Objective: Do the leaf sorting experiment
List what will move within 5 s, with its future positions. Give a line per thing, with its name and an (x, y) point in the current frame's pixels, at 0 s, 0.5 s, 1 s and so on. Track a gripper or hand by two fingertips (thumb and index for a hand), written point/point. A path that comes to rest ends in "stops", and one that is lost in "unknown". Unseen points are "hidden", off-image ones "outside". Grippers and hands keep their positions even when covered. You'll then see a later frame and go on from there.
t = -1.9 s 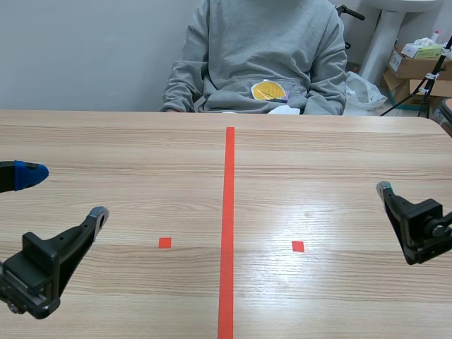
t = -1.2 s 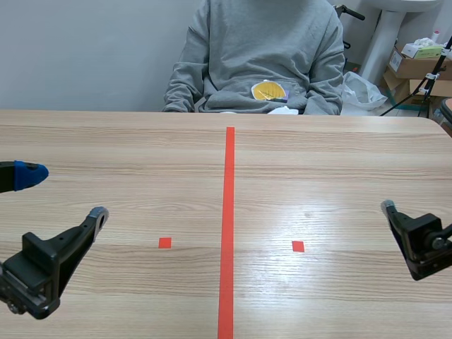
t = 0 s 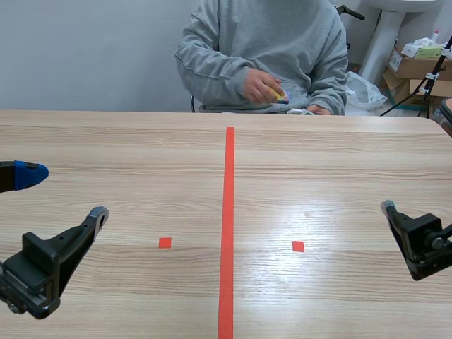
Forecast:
yellow leaf on purple base: (273, 93) (260, 82) (231, 144) (233, 186) (234, 194) stops
hand on the left: (280, 83)/(284, 95) (253, 66)/(255, 73) (240, 111)/(234, 125) (234, 153)/(222, 171) (227, 111)/(221, 121) (230, 108)/(224, 115) (230, 112)/(224, 118) (228, 112)/(222, 119) (226, 112)/(220, 119) stops
robot's left gripper: (45, 176)/(97, 208) (45, 176)/(97, 208) (45, 176)/(97, 208) (45, 176)/(97, 208) (45, 176)/(97, 208) (45, 176)/(97, 208) (45, 177)/(97, 209) (80, 199)/(117, 230) (148, 199)/(173, 225) (219, 183)/(246, 206) (229, 190)/(247, 206)

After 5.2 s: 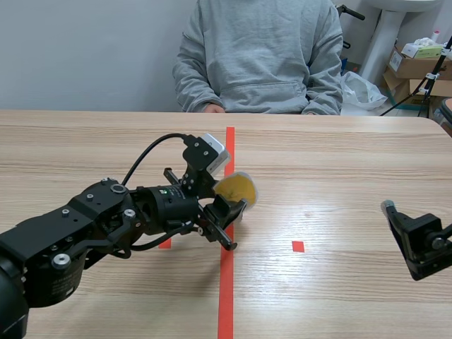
yellow leaf on purple base: (235, 195) (240, 197) (151, 155) (75, 124) (63, 139) (54, 152) (52, 152) (50, 153) (45, 155) stops
hand on the left: (224, 112)/(218, 119) (212, 112)/(208, 119) (213, 112)/(208, 119) (214, 112)/(209, 119) (214, 112)/(209, 119) (214, 112)/(209, 119) (212, 112)/(208, 119) (212, 112)/(207, 119) (209, 112)/(205, 119) (196, 59)/(198, 66) (194, 43)/(198, 52)
robot's left gripper: (233, 193)/(243, 202) (239, 194)/(239, 194) (150, 153)/(150, 153) (70, 121)/(70, 121) (56, 133)/(56, 133) (50, 147)/(50, 147) (23, 141)/(71, 146) outside/(39, 177) (46, 161)/(104, 197) (58, 162)/(130, 213) (55, 192)/(122, 241)

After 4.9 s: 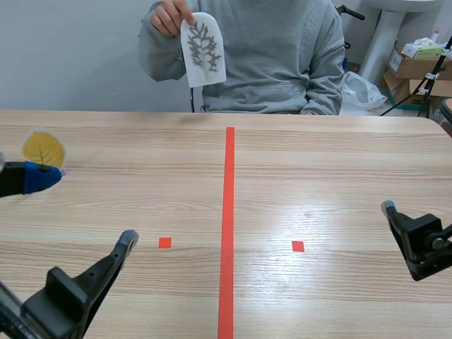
white card with lobed leaf: (203, 50) (227, 168) (227, 180) (227, 180) (227, 180) (227, 180) (227, 180) (227, 180) (227, 180) (227, 181) (234, 178)
hand on the left: (186, 16)/(192, 24) (214, 121)/(213, 130) (216, 105)/(205, 107) (240, 112)/(232, 118) (237, 112)/(229, 118) (234, 112)/(227, 118) stops
robot's left gripper: (57, 181)/(125, 230) (55, 195)/(121, 243) (55, 195)/(121, 243) (56, 195)/(122, 244) (56, 195)/(122, 244) (56, 195)/(122, 244) (49, 192)/(117, 237) (29, 185)/(102, 223) stops
robot's right gripper: (395, 199)/outside (395, 199)/outside (395, 199)/outside (395, 199)/outside (396, 202)/outside (390, 220)/outside (336, 188)/(378, 152) (250, 176)/(282, 141) (203, 197)/(235, 162) (212, 180)/(224, 166) (226, 175)/(229, 172)

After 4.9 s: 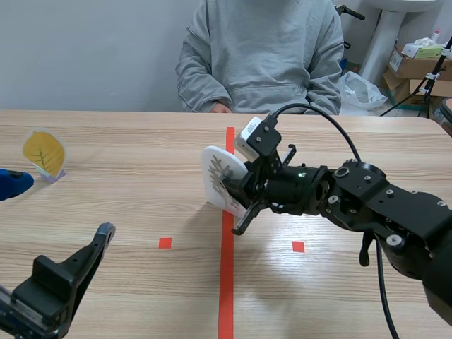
white card with lobed leaf: (226, 182) (265, 163) (328, 147) (392, 143) (397, 149) (404, 152) (408, 153) stops
hand on the left: (231, 112)/(225, 118) (231, 112)/(225, 118) (231, 112)/(225, 118) (231, 112)/(225, 118) (231, 112)/(225, 118) (231, 112)/(225, 118) (231, 112)/(225, 118) (231, 112)/(225, 118) (231, 106)/(227, 111) (231, 75)/(234, 78) (235, 113)/(240, 117)
robot's right gripper: (225, 174)/(228, 171) (229, 170)/(231, 168) (340, 138)/(343, 137) (402, 130)/(405, 129) (403, 133)/(407, 132) (398, 142)/(417, 141) (396, 150)/(442, 149) (396, 186)/outside (334, 213)/(392, 169) (344, 212)/(403, 170) (344, 213)/(403, 170)

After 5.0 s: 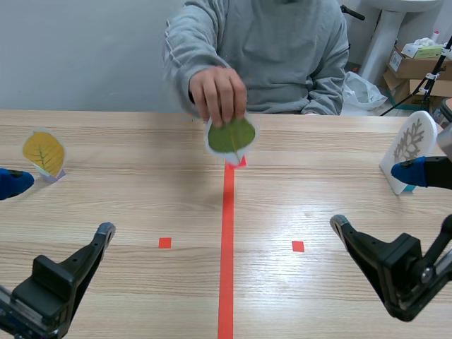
green leaf on pink base: (232, 137) (225, 196) (225, 196) (225, 196) (225, 196) (225, 196) (225, 196) (225, 196) (225, 196) (218, 194) (207, 192)
hand on the left: (235, 113)/(240, 117) (234, 168)/(246, 188) (242, 71)/(241, 54) (239, 105)/(234, 105) (240, 112)/(234, 116) (241, 112)/(234, 116) (240, 112)/(234, 116) (240, 112)/(234, 116) (252, 112)/(244, 114) (254, 112)/(244, 114) (246, 112)/(237, 116)
robot's left gripper: (29, 184)/(102, 223) (29, 184)/(102, 223) (29, 184)/(102, 223) (29, 184)/(102, 223) (29, 184)/(102, 223) (36, 194)/(105, 234) (95, 218)/(132, 258) (180, 206)/(205, 243) (218, 189)/(248, 221) (227, 196)/(240, 209) (233, 201)/(233, 201)

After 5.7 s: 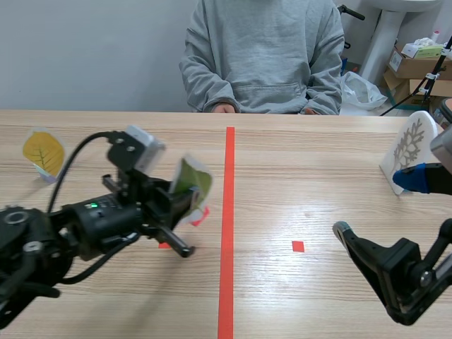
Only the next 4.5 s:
yellow leaf on purple base: (44, 155) (44, 155) (45, 155) (31, 154) stops
green leaf on pink base: (191, 189) (88, 179) (14, 162) (0, 177) stops
white card with ginkgo leaf: hidden hidden hidden hidden hidden hidden (230, 117) (226, 151) (228, 195) (228, 195)
hand on the left: (234, 112)/(227, 117) (234, 112)/(227, 117) (234, 112)/(227, 117) (234, 112)/(227, 117) (234, 112)/(227, 117) (231, 106)/(228, 112) (220, 98)/(224, 108) (211, 130)/(215, 146) (227, 143)/(229, 157) (253, 93)/(249, 100)
robot's left gripper: (192, 191)/(192, 191) (81, 177)/(81, 177) (16, 163)/(16, 163) (1, 172)/(1, 172) outside/(20, 168) outside/(9, 212) (30, 218)/(83, 267) (55, 214)/(109, 263) stops

